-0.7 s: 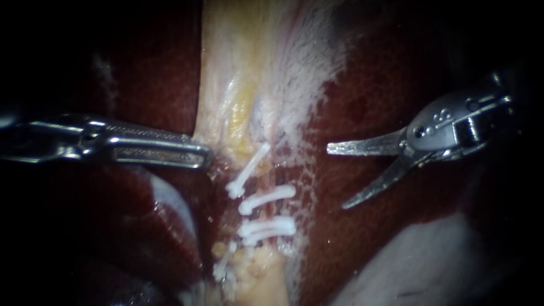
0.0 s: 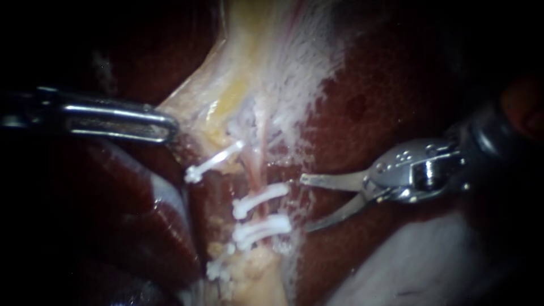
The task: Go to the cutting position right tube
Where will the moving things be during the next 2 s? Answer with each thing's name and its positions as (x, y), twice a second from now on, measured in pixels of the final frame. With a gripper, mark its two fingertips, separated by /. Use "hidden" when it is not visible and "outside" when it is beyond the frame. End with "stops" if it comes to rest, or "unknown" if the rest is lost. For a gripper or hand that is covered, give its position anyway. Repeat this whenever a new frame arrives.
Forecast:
pale yellowish gallbladder: (231, 85) (227, 88) (223, 91) stops
white surgical clip: (214, 162) (206, 164) (199, 165) stops
white surgical clip: (259, 198) (254, 203) (249, 208) stops
pair of white surgical clips: (261, 229) (257, 235) (252, 241) stops
thin pinkish tissue tube: (259, 195) (254, 199) (249, 203) stops
left gripper: (177, 126)/(173, 139) (168, 125)/(165, 138) (160, 124)/(156, 138) stops
right gripper: (301, 179)/(305, 230) (284, 190)/(282, 231) (266, 201)/(260, 231) (253, 208)/(243, 232) (247, 211)/(236, 233)

